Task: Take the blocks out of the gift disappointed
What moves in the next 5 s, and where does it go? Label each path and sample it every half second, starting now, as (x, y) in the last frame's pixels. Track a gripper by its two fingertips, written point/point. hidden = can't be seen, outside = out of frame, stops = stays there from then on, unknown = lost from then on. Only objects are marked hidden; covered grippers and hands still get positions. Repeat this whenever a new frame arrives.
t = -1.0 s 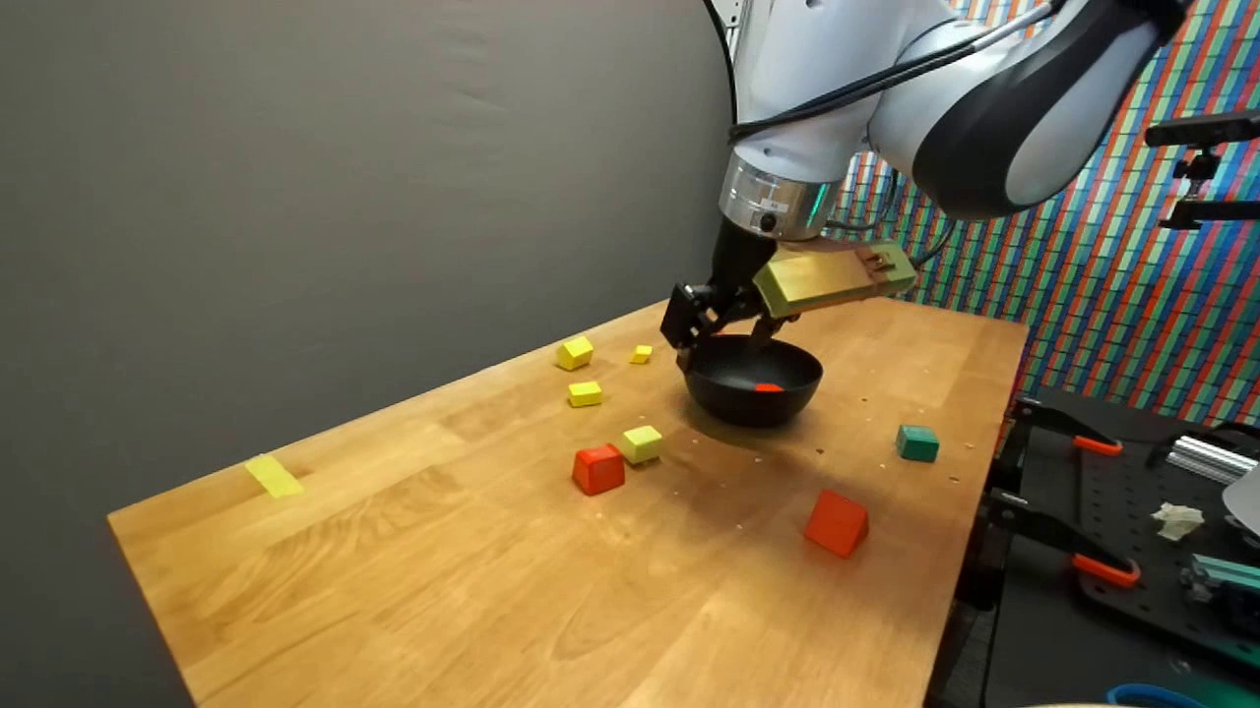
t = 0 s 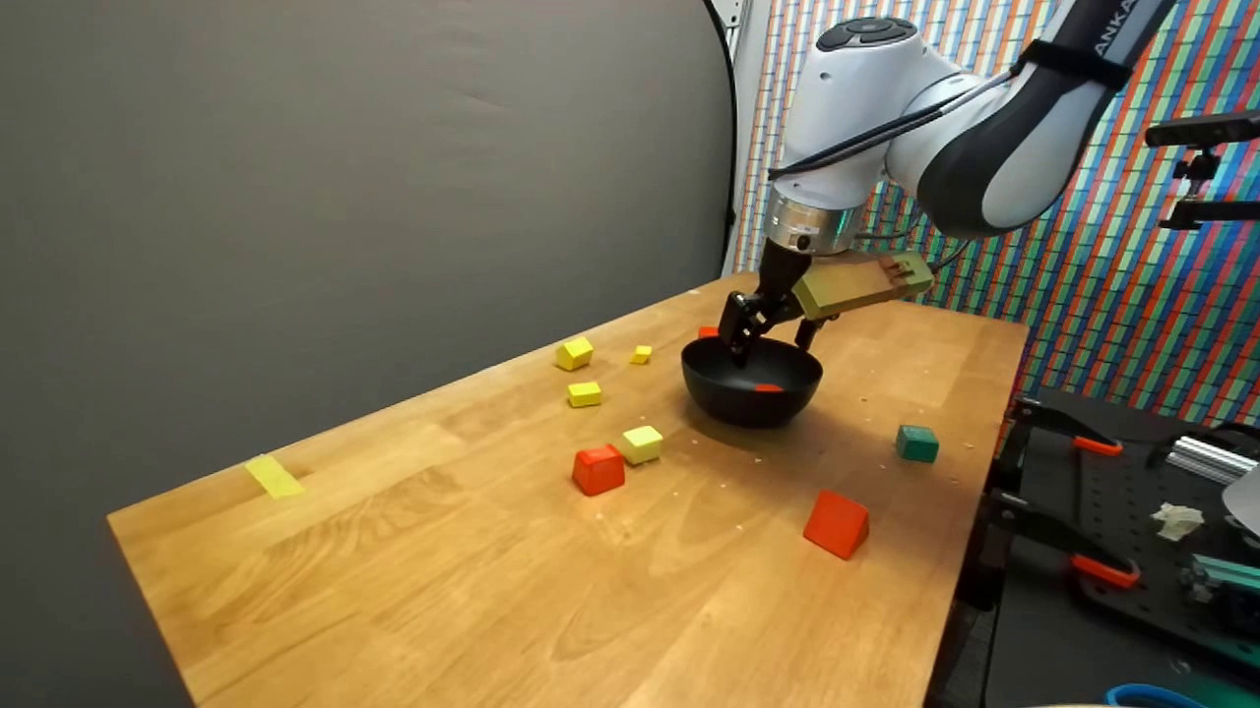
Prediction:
red cylindrical block: (768, 395) (767, 395) (753, 395) (760, 395) (758, 391) (762, 373) (818, 296) (867, 293) (878, 366) (910, 366) (910, 366)
gripper: (797, 346)/(739, 363) (779, 378)/(724, 398) (761, 396)/(731, 404) (771, 392)/(725, 406) (767, 398)/(724, 412) (764, 377)/(744, 381) (826, 296)/(806, 293) (876, 292)/(857, 289) (895, 333)/(863, 332) (897, 331)/(851, 331) (916, 321)/(875, 332)

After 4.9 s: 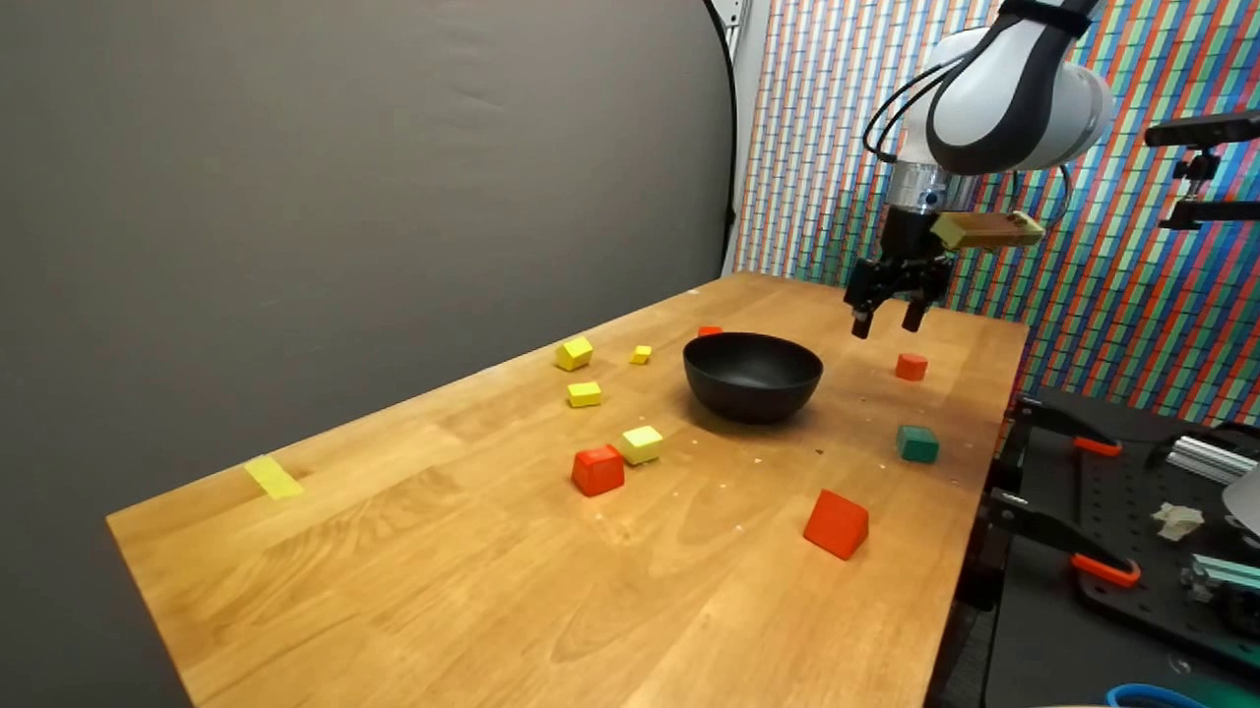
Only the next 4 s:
gripper: (906, 330)/(860, 337) (927, 276)/(900, 293) (904, 246)/(887, 266) (804, 276)/(788, 304) (764, 355)/(750, 383) (729, 384)/(714, 409) (731, 392)/(724, 402) (756, 342)/(751, 349) (849, 309)/(844, 314)

